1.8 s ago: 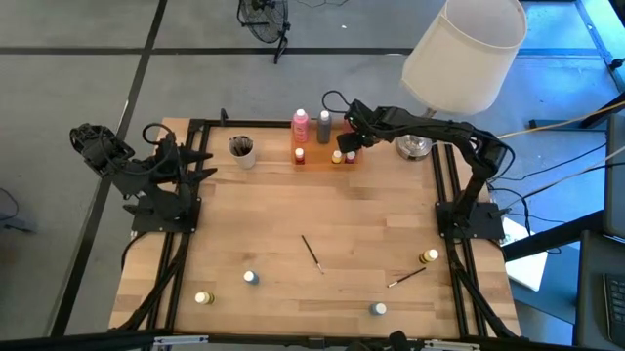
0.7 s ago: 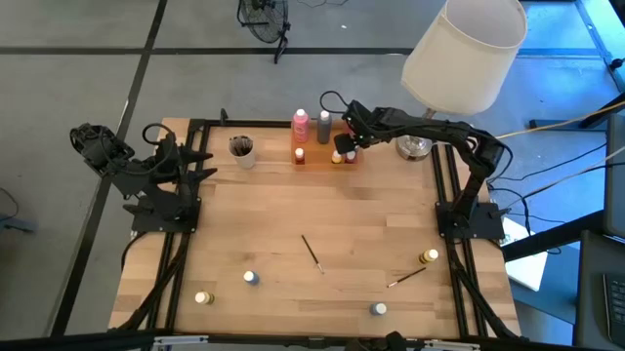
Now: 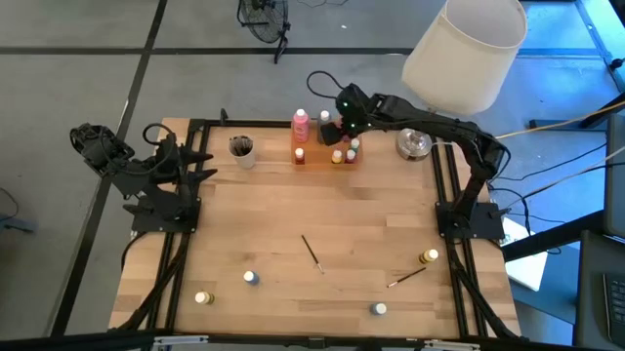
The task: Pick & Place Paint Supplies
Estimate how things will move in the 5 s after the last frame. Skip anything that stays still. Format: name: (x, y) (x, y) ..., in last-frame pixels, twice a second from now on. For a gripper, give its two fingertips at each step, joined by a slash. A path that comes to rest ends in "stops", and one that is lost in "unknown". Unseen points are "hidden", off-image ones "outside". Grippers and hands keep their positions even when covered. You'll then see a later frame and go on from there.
robot's left gripper: (215, 158)/(219, 171) (215, 160)/(219, 173) (218, 182)/(219, 195) (227, 192)/(228, 206) (233, 213)/(233, 227) (236, 234)/(235, 248) (247, 246)/(246, 261) (249, 259)/(248, 274) (245, 263)/(243, 278) stops
robot's right gripper: (327, 136)/(341, 132) (291, 153)/(300, 142) (283, 206)/(284, 192) (308, 286)/(312, 273) (324, 272)/(336, 259) (323, 285)/(336, 273) (326, 281)/(341, 271) (321, 279)/(336, 268) (318, 282)/(330, 272) (316, 272)/(329, 264) (321, 272)/(332, 264)

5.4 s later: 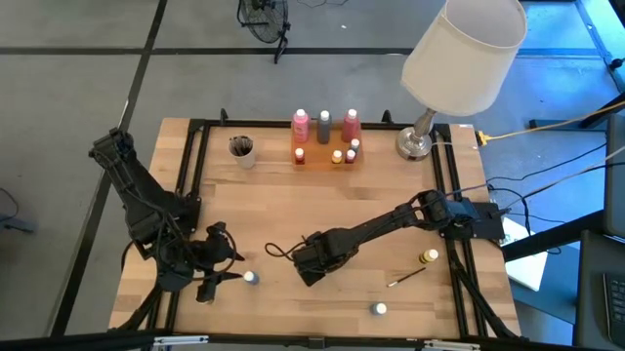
thin black paintbrush: (312, 254) (311, 256) (311, 256) (311, 256) (311, 256) (311, 256) (312, 254) (313, 251) (305, 255) (289, 253) (273, 236)
robot's left gripper: (245, 261)/(243, 276) (245, 261)/(243, 276) (244, 262)/(242, 277) (244, 260)/(242, 275) (244, 260)/(242, 275) (243, 261)/(241, 277) (241, 263)/(240, 278) (240, 265)/(238, 280) (241, 263)/(238, 279) (245, 252)/(241, 269) (237, 235)/(235, 248)
robot's right gripper: (323, 272)/(334, 264) (330, 270)/(341, 262) (330, 265)/(339, 255) (328, 263)/(336, 253) (329, 261)/(334, 254) (330, 264)/(334, 257) (332, 264)/(334, 261) (333, 265)/(333, 265) (327, 268)/(327, 268) (306, 269)/(306, 269) (290, 266)/(290, 266)

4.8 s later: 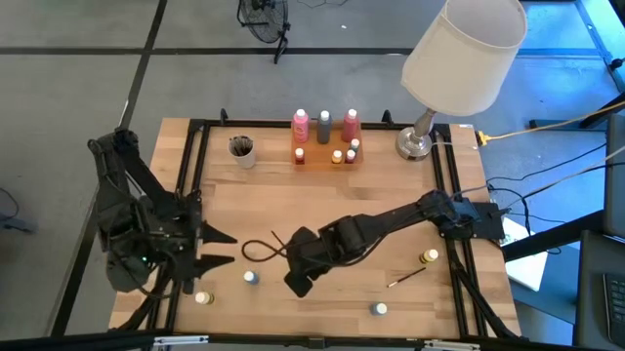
thin black paintbrush: (287, 251) (256, 219) (249, 220) (241, 218) (239, 218) (239, 216) (237, 213) (236, 209) (219, 194) (189, 156) (195, 140)
robot's left gripper: (238, 243)/(236, 259) (236, 222)/(235, 232) (239, 212)/(238, 218) (239, 213)/(238, 219) (243, 206)/(242, 212) (243, 207)/(242, 210) (247, 214)/(246, 215) (249, 214)/(249, 215) (233, 196)/(233, 196) (204, 139)/(204, 140) (207, 146)/(208, 146)
robot's right gripper: (306, 269)/(306, 269) (272, 252)/(272, 252) (258, 241)/(258, 241) (255, 247)/(255, 247) (253, 247)/(253, 247) (252, 245)/(252, 245) (253, 246)/(253, 246) (250, 251)/(254, 246) (245, 253)/(252, 236) (254, 263)/(246, 240) (286, 227)/(273, 204)

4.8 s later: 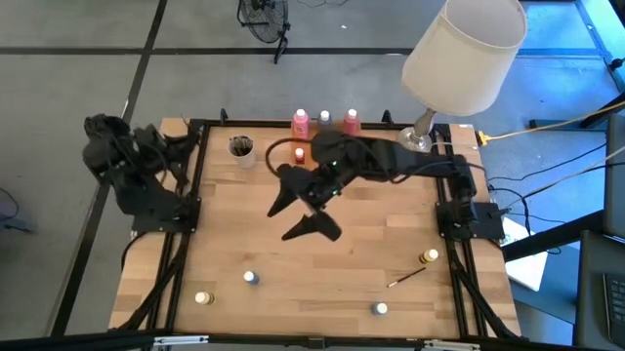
thin black paintbrush: (189, 134) (207, 152) (212, 153) (233, 161) (223, 139) (230, 135) (232, 135) (232, 138) (235, 142) (238, 145) (240, 148)
robot's left gripper: (201, 135)/(201, 136) (214, 153)/(215, 153) (219, 153)/(219, 153) (240, 161)/(240, 162) (229, 140)/(229, 140) (236, 131)/(236, 131) (238, 138)/(239, 139) (236, 138)/(237, 138) (236, 137)/(236, 138) (233, 134)/(238, 139) (242, 135)/(245, 141)
robot's right gripper: (281, 239)/(268, 217) (294, 219)/(283, 198) (293, 206)/(282, 184) (282, 176)/(274, 154) (278, 168)/(272, 144) (272, 157)/(269, 132) (273, 158)/(270, 134) stops

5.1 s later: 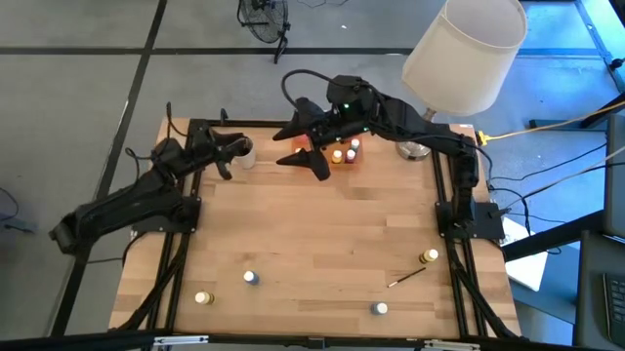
robot's left gripper: (244, 134)/(246, 140) (242, 148)/(241, 156) (256, 147)/(255, 153) (264, 188)/(258, 202) (259, 178)/(256, 195) (260, 185)/(257, 202) (255, 192)/(250, 208) (255, 186)/(251, 202) (257, 181)/(255, 197) (261, 178)/(260, 194) (265, 179)/(264, 195)
robot's right gripper: (276, 162)/(273, 140) (314, 198)/(304, 172) (350, 253)/(333, 227) (342, 284)/(327, 256) (350, 248)/(363, 235) (367, 254)/(385, 250) (386, 265)/(404, 258) (440, 251)/(460, 254) (438, 241)/(457, 241) (427, 248)/(445, 246) (427, 248)/(445, 246)

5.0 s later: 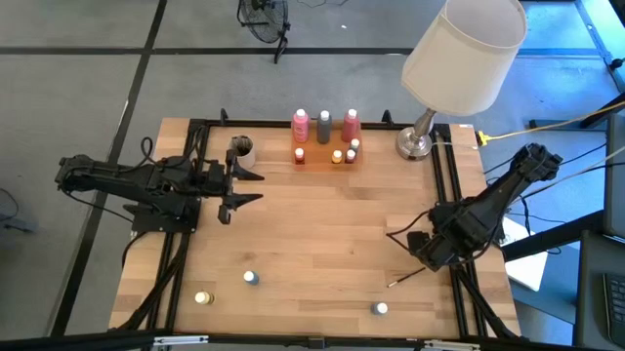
robot's left gripper: (265, 179)/(264, 195) (265, 178)/(264, 194) (265, 178)/(264, 194) (265, 179)/(264, 194) (265, 179)/(264, 194) (265, 179)/(264, 194) (265, 179)/(264, 194) (265, 179)/(264, 194) (264, 170)/(265, 185) (263, 165)/(265, 180) (249, 138)/(255, 153)
robot's right gripper: (427, 248)/(445, 246) (424, 253)/(442, 252) (423, 256)/(439, 255) (426, 255)/(438, 254) (427, 255)/(437, 255) (424, 255)/(433, 255) (391, 240)/(398, 238) (365, 187)/(372, 182) (373, 168)/(380, 163) (367, 154)/(374, 150) (365, 150)/(371, 145)

